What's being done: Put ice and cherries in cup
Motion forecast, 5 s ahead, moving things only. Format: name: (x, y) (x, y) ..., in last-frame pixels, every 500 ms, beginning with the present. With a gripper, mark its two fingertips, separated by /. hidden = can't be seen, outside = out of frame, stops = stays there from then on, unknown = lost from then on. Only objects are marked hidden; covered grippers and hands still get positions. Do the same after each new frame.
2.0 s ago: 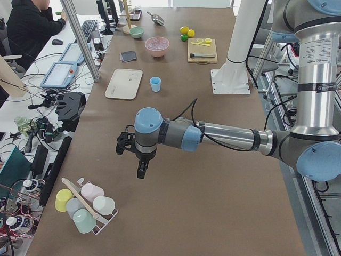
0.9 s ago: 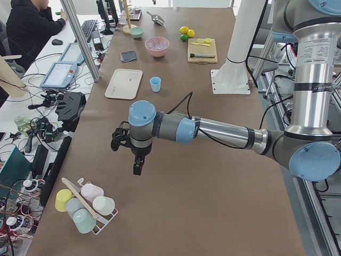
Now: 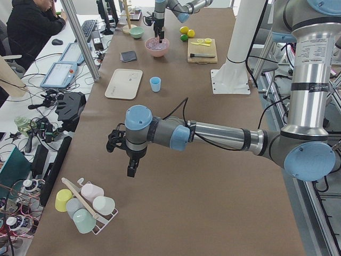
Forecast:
clear ice cube: (158, 47) (158, 47) (158, 47) (158, 47) (158, 47) (158, 46) (157, 44) (157, 43) (154, 53) (154, 71) (155, 76)
robot's left gripper: (133, 174)/(138, 156) (131, 177)/(137, 159) (128, 178)/(134, 160) (127, 179)/(133, 160) (128, 180)/(133, 161) (127, 181)/(133, 162) (128, 181)/(133, 163) (128, 181)/(133, 163) (126, 179)/(131, 161) (125, 177)/(130, 159) (123, 175)/(129, 157)
robot's right gripper: (161, 41)/(157, 36) (158, 47)/(154, 43) (158, 48)/(156, 44) (159, 49)/(157, 45) (159, 49)/(157, 46) (158, 49)/(157, 47) (158, 48)/(157, 47) (156, 44)/(155, 43) (155, 48)/(154, 46) (154, 70)/(154, 68) (155, 79)/(154, 77)

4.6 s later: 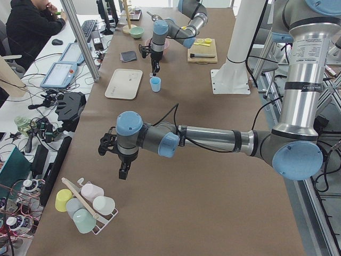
robot's right gripper: (154, 73)/(153, 71) (155, 79)/(154, 77) (156, 79)/(155, 76) (148, 63)/(146, 57) (157, 44)/(152, 39) (160, 44)/(157, 39) (158, 44)/(157, 39) (156, 48)/(156, 42) (157, 48)/(156, 42) (160, 49)/(159, 43) (161, 51)/(160, 44)

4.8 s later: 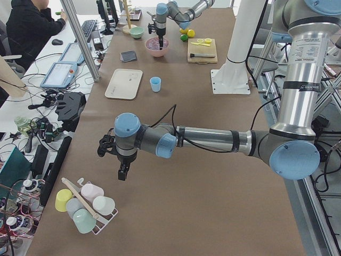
clear ice cube: (160, 48) (160, 48) (160, 48) (160, 48) (160, 48) (160, 48) (157, 52) (154, 56) (153, 61) (154, 68) (155, 75)
robot's right gripper: (161, 50)/(160, 44) (161, 50)/(160, 44) (160, 49)/(159, 44) (160, 50)/(160, 45) (160, 50)/(160, 46) (160, 49)/(160, 47) (158, 45)/(158, 42) (154, 48)/(154, 46) (151, 69)/(152, 66) (153, 78)/(153, 75) (154, 80)/(155, 77)

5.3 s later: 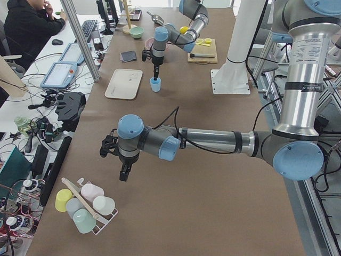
clear ice cube: hidden hidden (152, 47) (152, 47) (152, 47) (152, 47) (152, 47) (152, 47) (151, 46) (150, 59) (151, 72)
robot's right gripper: (153, 79)/(153, 73) (145, 57)/(145, 50) (148, 48)/(146, 41) (150, 47)/(147, 39) (152, 48)/(148, 42) (153, 49)/(149, 43) (152, 48)/(150, 45) (152, 45)/(151, 43) (152, 42)/(151, 40) (148, 62)/(147, 60) (151, 73)/(151, 71)

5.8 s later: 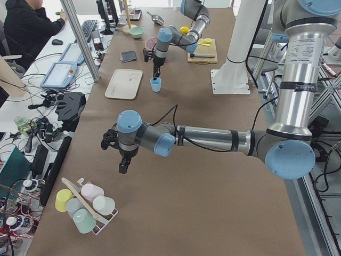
dark red cherry: hidden hidden hidden (147, 140) (147, 140) (146, 136) (148, 117) (150, 95) (152, 76) hidden hidden
robot's left gripper: (125, 171)/(132, 154) (130, 146)/(136, 132) (138, 139)/(143, 127) (142, 144)/(146, 133) (144, 143)/(147, 135) (145, 141)/(147, 136) (142, 126)/(143, 123) (138, 89)/(139, 87) (150, 78)/(150, 76) (154, 79)/(154, 77) (150, 83)/(152, 75)
robot's right gripper: (154, 80)/(153, 77) (150, 73)/(149, 66) (147, 44)/(145, 38) (151, 27)/(148, 22) (152, 27)/(149, 22) (153, 28)/(150, 23) (154, 28)/(151, 23) (157, 24)/(153, 19) (156, 18)/(152, 13) (155, 15)/(151, 10) (156, 14)/(151, 10)

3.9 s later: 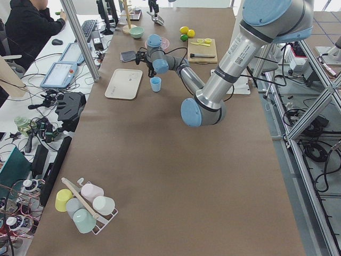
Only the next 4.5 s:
robot's left gripper: (149, 78)/(149, 76) (154, 79)/(154, 77) (151, 82)/(153, 74) (138, 102)/(141, 90) (137, 149)/(140, 133) (147, 173)/(147, 154) (133, 173)/(136, 154) (114, 167)/(118, 149) (105, 167)/(110, 150) (112, 165)/(118, 148)
robot's right gripper: (157, 19)/(152, 14) (155, 15)/(151, 10) (156, 14)/(151, 10) (156, 11)/(151, 8) (158, 8)/(153, 5) (158, 6)/(154, 3) (158, 5)/(154, 2) (158, 5)/(154, 2) (158, 4)/(154, 1) (158, 3)/outside

